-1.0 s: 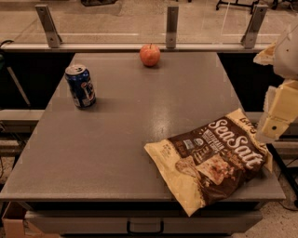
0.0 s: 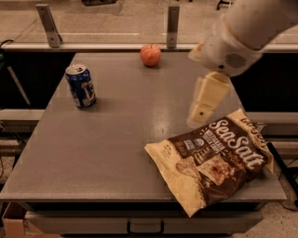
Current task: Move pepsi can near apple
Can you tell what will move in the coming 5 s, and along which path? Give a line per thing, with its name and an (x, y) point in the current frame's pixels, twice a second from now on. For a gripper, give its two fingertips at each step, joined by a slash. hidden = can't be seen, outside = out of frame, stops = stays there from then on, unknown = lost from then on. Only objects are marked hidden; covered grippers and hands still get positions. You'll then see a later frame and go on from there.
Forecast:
blue pepsi can: (81, 87) (81, 87) (81, 87) (81, 87) (81, 87) (82, 86) (87, 85) (91, 83) (112, 66) (112, 66) (116, 65)
robot gripper with yellow fingers: (194, 124)/(190, 56) (173, 119)/(172, 53) (153, 113)/(153, 51) (132, 110)/(134, 51) (108, 109)/(113, 57) (90, 107)/(97, 62) (84, 100)/(95, 62) (77, 94)/(92, 63) (95, 71)/(105, 49) (95, 71)/(105, 49) (101, 69)/(111, 48)

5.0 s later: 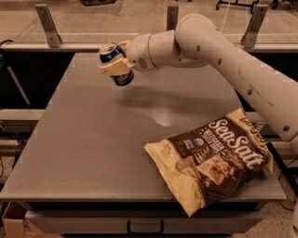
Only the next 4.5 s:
blue pepsi can: (116, 65) (141, 55) (162, 46) (169, 44) (174, 45) (173, 49) (173, 52) stops
robot gripper with yellow fingers: (101, 69)/(111, 48) (126, 58)/(137, 39) (148, 49)/(158, 32) (156, 46)/(167, 30) (161, 46)/(172, 32) (161, 49)/(172, 37) (159, 54)/(174, 38) (159, 59)/(180, 36) (163, 61)/(193, 32) (178, 57)/(214, 16)

